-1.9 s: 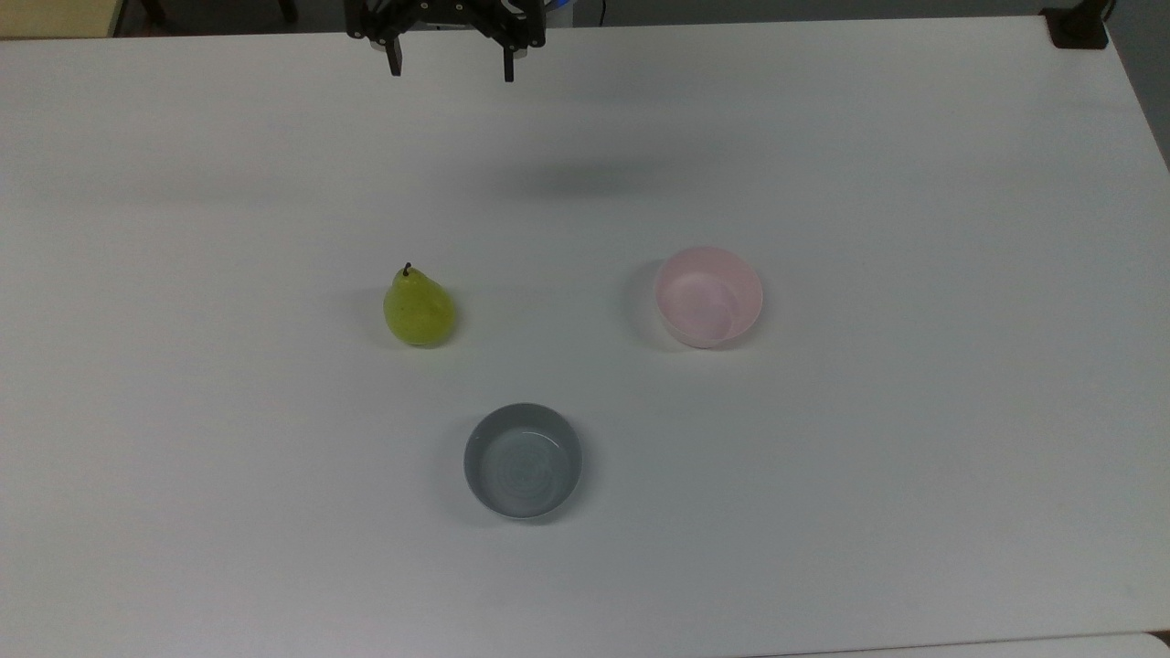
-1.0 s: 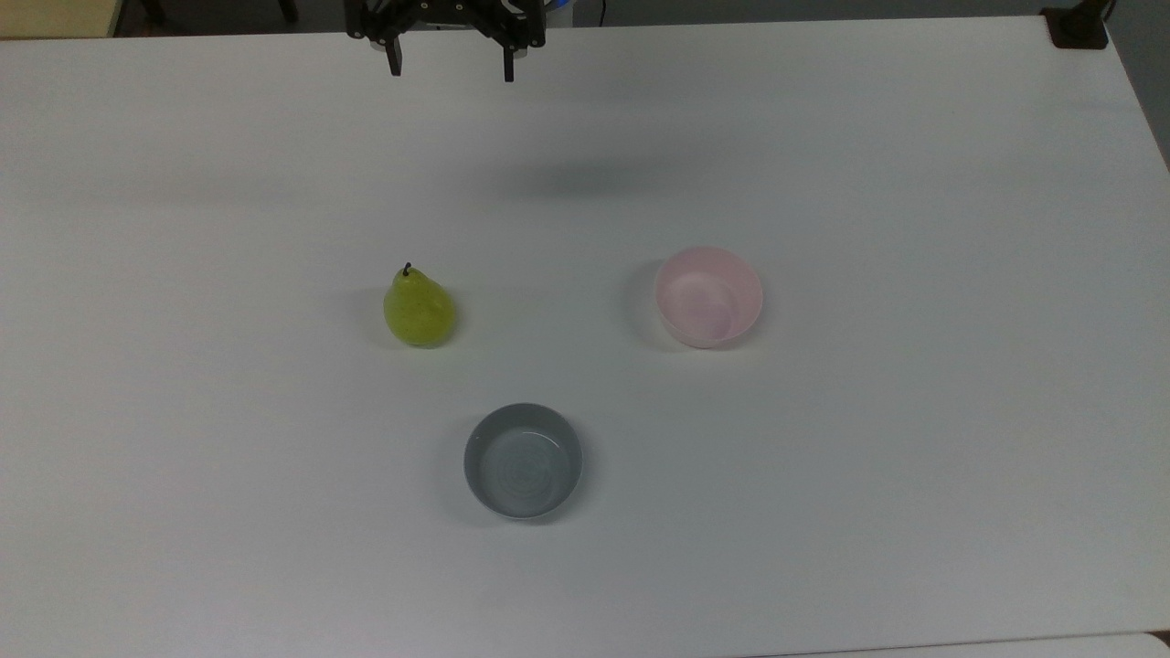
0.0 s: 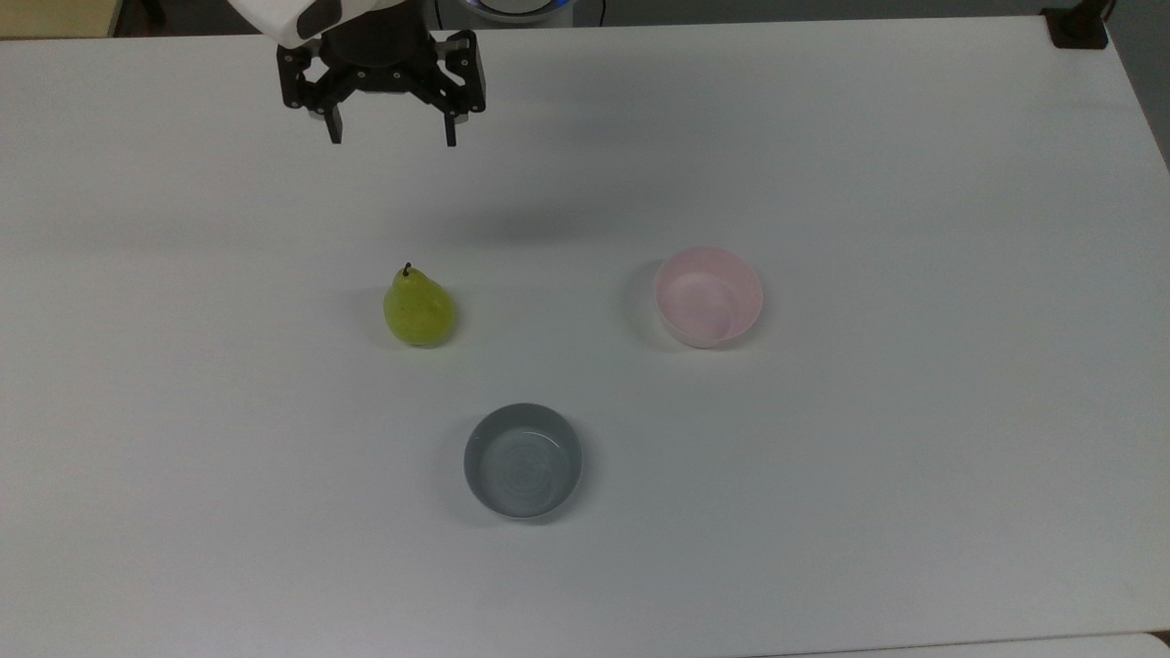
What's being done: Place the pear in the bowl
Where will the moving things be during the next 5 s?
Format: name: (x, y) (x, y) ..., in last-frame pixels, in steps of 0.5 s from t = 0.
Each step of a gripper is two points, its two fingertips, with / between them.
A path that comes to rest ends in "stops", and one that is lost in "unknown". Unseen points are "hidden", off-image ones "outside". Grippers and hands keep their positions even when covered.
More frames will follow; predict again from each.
green pear: (419, 307) (419, 307) (419, 307) (419, 307) (419, 308) (419, 311) (419, 311) (419, 311) (417, 309) (408, 291) (390, 239)
gripper: (345, 135)/(449, 138) (343, 212)/(441, 212) (361, 264)/(448, 263) (367, 293)/(450, 291) (372, 303)/(453, 300) (373, 312)/(454, 310) (374, 314)/(455, 310) (384, 316)/(450, 313) (384, 316)/(450, 313) (377, 299)/(444, 296) (344, 235)/(422, 236)

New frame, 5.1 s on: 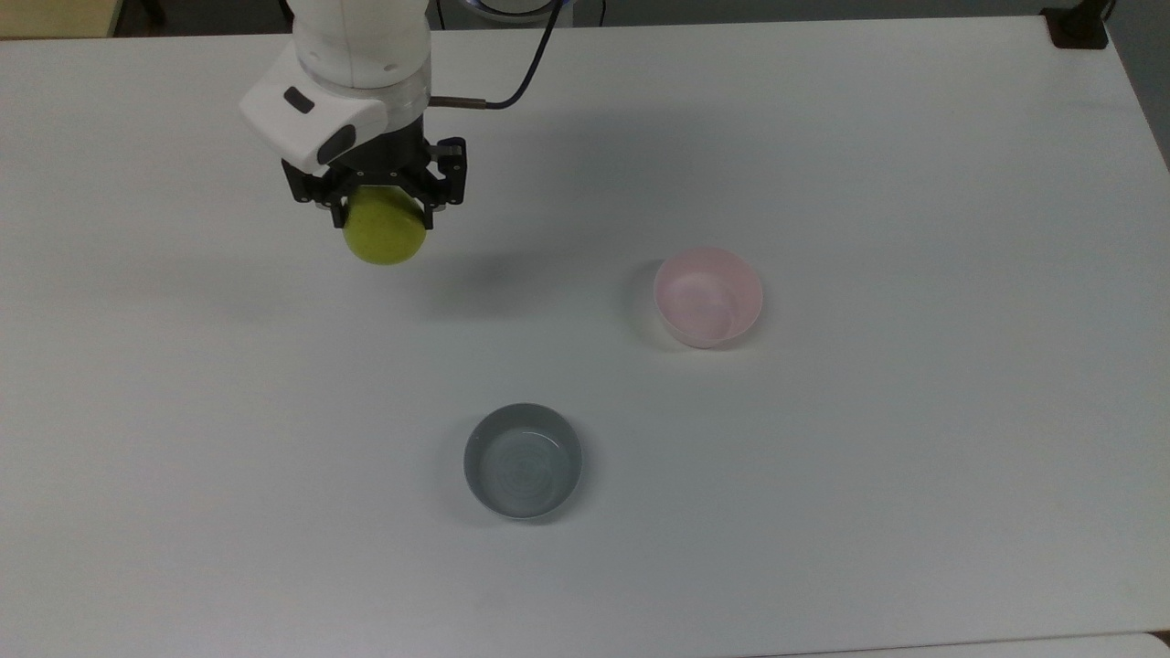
green pear: (384, 221) (586, 226) (676, 248) (704, 276) (708, 295) (702, 297) (696, 290) stops
gripper: (344, 223)/(423, 224) (540, 233)/(614, 227) (656, 244)/(723, 238) (674, 279)/(738, 273) (683, 290)/(746, 284) (676, 287)/(754, 282) (677, 287)/(757, 282) (661, 218)/(750, 219) (515, 114)/(616, 111) (403, 79)/(508, 79) (398, 73)/(504, 76)

